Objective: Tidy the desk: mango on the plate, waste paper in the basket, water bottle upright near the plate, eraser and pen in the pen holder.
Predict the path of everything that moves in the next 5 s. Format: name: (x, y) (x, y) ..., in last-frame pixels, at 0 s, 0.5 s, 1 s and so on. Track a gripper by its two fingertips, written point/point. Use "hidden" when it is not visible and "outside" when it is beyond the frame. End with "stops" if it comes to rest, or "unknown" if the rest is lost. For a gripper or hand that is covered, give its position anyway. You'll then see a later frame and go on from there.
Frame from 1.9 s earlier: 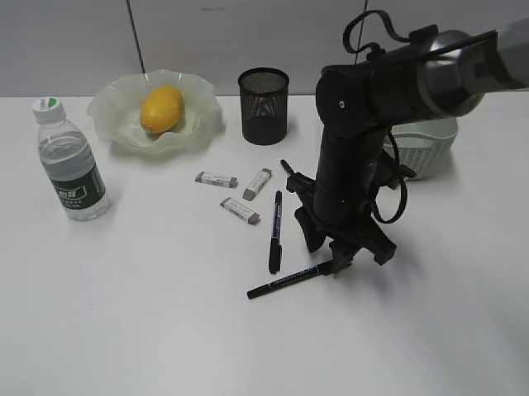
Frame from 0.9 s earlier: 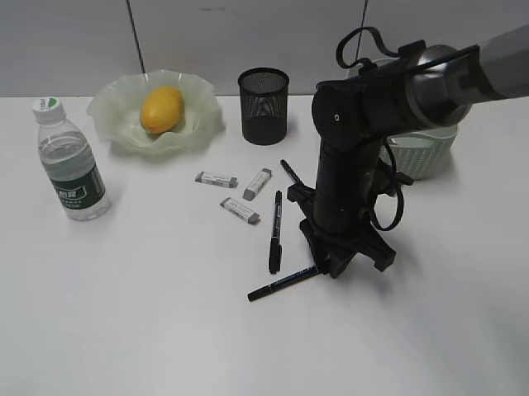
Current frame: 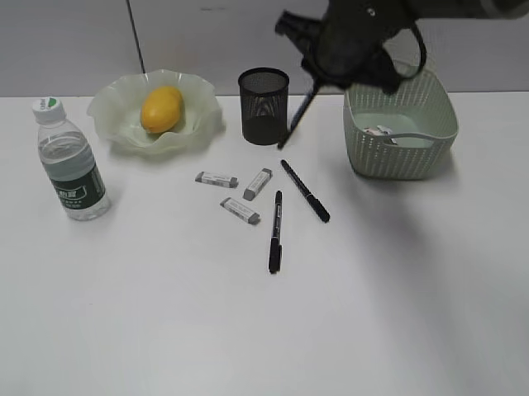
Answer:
black marker pen: (303, 108) (289, 21) (272, 29) (262, 47) (261, 83) (256, 97) stops
robot's right gripper: (318, 72)/(328, 77) outside outside (250, 13)/(259, 11) (250, 28)/(262, 25) (242, 22)/(270, 15) outside (285, 63)/(315, 45) (324, 87)/(354, 74) (442, 44)/(478, 36) outside

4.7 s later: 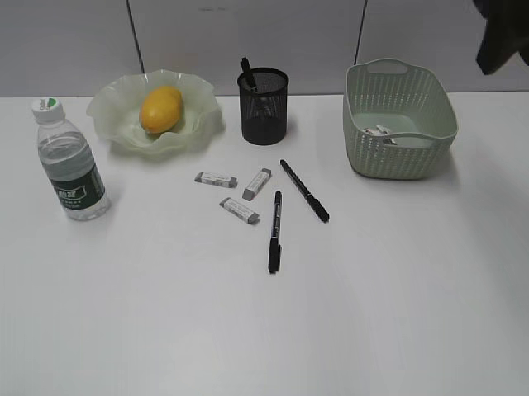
robot's left gripper: outside outside outside outside outside outside outside outside outside (142, 188)/(175, 191) (239, 194)/(268, 197)
robot's right gripper: (486, 59)/(523, 52) outside outside/(389, 91) outside stops

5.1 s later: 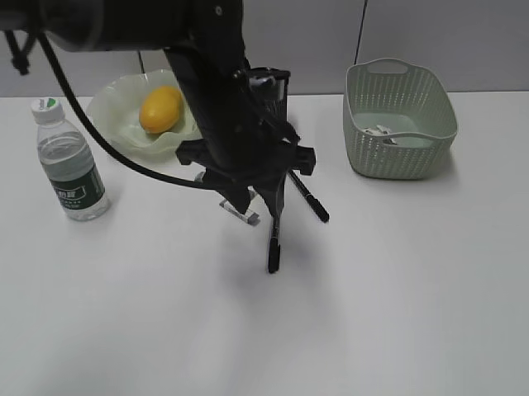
black marker pen: (276, 232) (276, 232) (276, 232) (276, 232) (268, 234) hidden (231, 58) (245, 21) (269, 7) (279, 15) (277, 27)
robot's left gripper: (245, 203)/(274, 206) (263, 241)/(291, 243) (265, 241)/(292, 242) (258, 253)/(285, 256) (263, 259)/(272, 260) (229, 213)/(237, 216) (207, 78)/(213, 86) (228, 61)/(236, 62) (265, 32)/(272, 33) (280, 44)/(287, 44) (272, 53)/(279, 54)

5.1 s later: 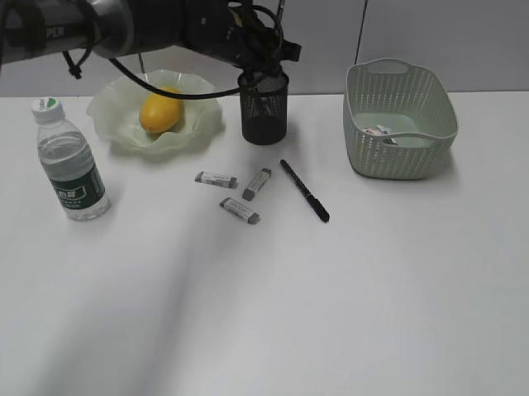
black marker pen: (277, 29) (272, 36) (273, 43) (265, 79) (261, 96) stops
robot's left gripper: (269, 56)/(276, 57) (261, 65)/(267, 66) (262, 74)/(267, 75) (249, 63)/(281, 67) (230, 12)/(267, 15) (140, 51)/(179, 56) (96, 41)/(134, 47) (9, 62)/(51, 66) outside outside outside
robot's right gripper: outside outside outside outside outside outside outside outside outside (412, 164)/(443, 154) (345, 155)/(370, 147)

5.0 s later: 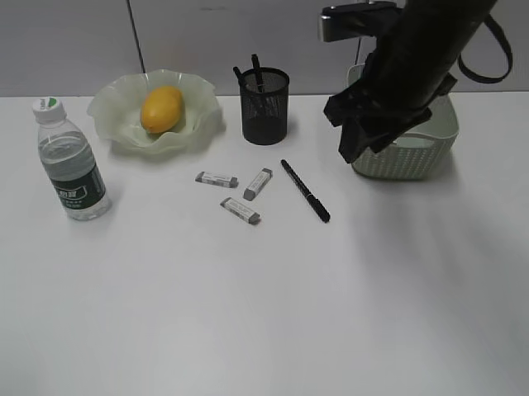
black marker pen: (305, 191) (305, 191) (305, 191) (305, 191) (305, 191) (301, 191) (288, 145) (274, 60) (262, 21) (262, 20) (269, 22)
robot's right gripper: (347, 154)/(373, 146) (329, 179)/(352, 172) (324, 196)/(344, 187) (303, 198)/(322, 187) (305, 211)/(322, 201) (306, 216)/(323, 206) (310, 197)/(317, 193) (286, 76)/(295, 73) (259, 22)/(268, 20) (255, 44)/(264, 42) (276, 45)/(284, 44)

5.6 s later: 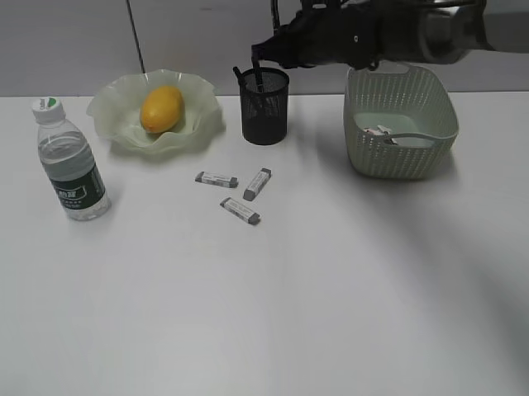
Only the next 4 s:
black marker pen: (276, 24) (273, 36) (267, 42) (261, 59) (263, 96) stops
robot's right gripper: (277, 50)/(285, 48) (273, 64)/(281, 63) (272, 71)/(280, 70) (261, 83)/(273, 80) (258, 77)/(282, 71) (281, 34)/(309, 27) (325, 65)/(355, 55) (347, 115)/(376, 102) (413, 87)/(445, 79)

